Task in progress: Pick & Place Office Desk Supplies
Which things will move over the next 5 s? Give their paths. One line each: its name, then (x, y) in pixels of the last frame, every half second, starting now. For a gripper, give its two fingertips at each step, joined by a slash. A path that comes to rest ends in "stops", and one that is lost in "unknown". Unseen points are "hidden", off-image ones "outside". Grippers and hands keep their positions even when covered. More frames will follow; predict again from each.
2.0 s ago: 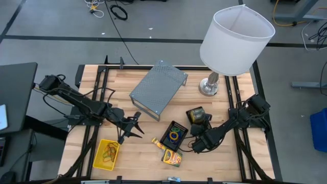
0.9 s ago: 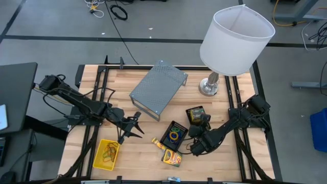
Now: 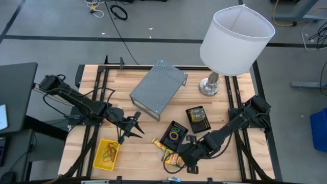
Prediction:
yellow crayon box: (172, 158) (172, 158) (172, 158) (174, 159) (179, 162) (184, 165) hidden hidden hidden (187, 168) (188, 168)
robot's right gripper: (184, 161)/(184, 154) (183, 162)/(181, 156) (183, 162)/(180, 157) (180, 160)/(179, 157) (186, 164)/(186, 164) (192, 172)/(192, 172) (189, 166)/(188, 163) (187, 163)/(184, 155) (184, 160)/(181, 154) (184, 161)/(182, 155) (183, 158)/(183, 158)

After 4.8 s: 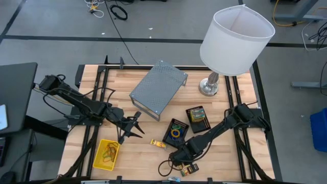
yellow crayon box: (188, 168) hidden hidden (195, 147) (192, 137) (190, 131) (189, 126) (190, 123) (192, 122) (194, 119) (197, 113)
robot's right gripper: (184, 160)/(182, 157) (184, 157)/(184, 157) (192, 151)/(192, 151) (197, 144)/(197, 144) (194, 134)/(194, 134) (191, 128)/(191, 128) (189, 123)/(189, 123) (189, 119)/(189, 119) (193, 126)/(193, 126) (197, 121)/(197, 121) (197, 116)/(197, 116)

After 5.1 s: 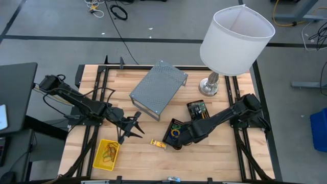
yellow crayon box: (197, 112) (197, 110) (197, 109) (198, 108) (198, 106) stops
robot's right gripper: (197, 116)/(197, 116) (195, 111)/(195, 111) (202, 108)/(202, 108) (201, 106)/(201, 106) (198, 107)/(198, 107) (200, 108)/(200, 106) (185, 120)/(186, 114) (163, 145)/(162, 138) (157, 148)/(155, 140) (158, 148)/(156, 140) (156, 148)/(156, 146)

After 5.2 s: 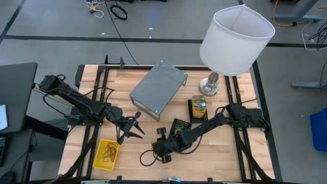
yellow glue stick: (158, 147) (159, 140) (179, 128) (194, 116) (196, 111) (195, 114) stops
robot's left gripper: (145, 135)/(143, 138) (144, 137)/(141, 141) (143, 138)/(141, 142) (144, 138)/(141, 142) (144, 138)/(141, 141) (144, 138)/(141, 141) (144, 138)/(141, 141) (149, 135)/(146, 139) (151, 128)/(149, 132) (148, 118)/(147, 122) (138, 113)/(136, 117)
robot's right gripper: (155, 146)/(155, 145) (157, 140)/(157, 139) (175, 136)/(175, 135) (190, 115)/(191, 114) (193, 111)/(193, 110) (189, 117)/(193, 110) (182, 122)/(184, 115) (179, 131)/(180, 122) (184, 142)/(183, 133) stops

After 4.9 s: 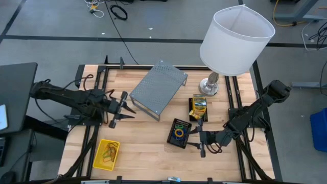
small green and yellow supply box: (200, 107) (200, 107) (200, 107) (200, 107) (200, 107) (198, 107) (197, 104) (189, 100) (179, 96) (169, 91) (169, 88)
yellow crayon box: (200, 102) (200, 102) (200, 102) (200, 102) (200, 102) (198, 101) (197, 99) (188, 95) (177, 91) (166, 86) (164, 84)
yellow glue stick: (195, 115) (195, 115) (195, 115) (195, 115) (195, 115) (195, 114) (195, 112) (188, 109) (180, 104) (173, 99) (172, 95)
black plastic basket: (198, 110) (198, 110) (198, 110) (198, 110) (198, 110) (197, 109) (197, 105) (189, 99) (178, 94) (168, 89) (167, 87)
robot's right gripper: (184, 143)/(183, 135) (192, 138)/(191, 130) (196, 125)/(197, 118) (200, 124)/(201, 117) (200, 125)/(199, 119) (198, 121)/(198, 120) (199, 115)/(199, 115) (193, 113)/(193, 113) (183, 103)/(183, 103) (176, 98)/(176, 98) (176, 96)/(176, 95)

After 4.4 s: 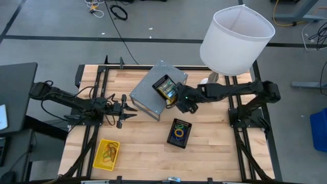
small green and yellow supply box: (170, 91) (169, 89) (168, 86) (167, 83) (166, 82) (166, 82) (166, 81) stops
yellow crayon box: (166, 87) (165, 84) (163, 81) (161, 79) stops
yellow glue stick: (173, 100) (172, 96) (171, 93) (170, 89) (170, 89) (170, 89) (171, 87) stops
black plastic basket: (168, 90) (167, 88) (166, 85) (165, 83) stops
robot's left gripper: (138, 111)/(138, 115) (138, 111)/(137, 115) (138, 112)/(137, 115) (138, 112)/(137, 115) (138, 112)/(137, 116) (138, 112)/(137, 115) (138, 112)/(137, 115) (138, 112)/(137, 115) (139, 106)/(139, 110) (147, 105)/(147, 109) (156, 95)/(156, 99)
robot's right gripper: (176, 99)/(176, 99) (176, 96)/(175, 96) (177, 94)/(175, 92) (176, 89)/(174, 85) (173, 92)/(172, 88) (160, 103)/(160, 103) (157, 96)/(157, 96) (162, 90)/(162, 90) (162, 112)/(162, 112) (179, 131)/(179, 131) (192, 121)/(192, 120)

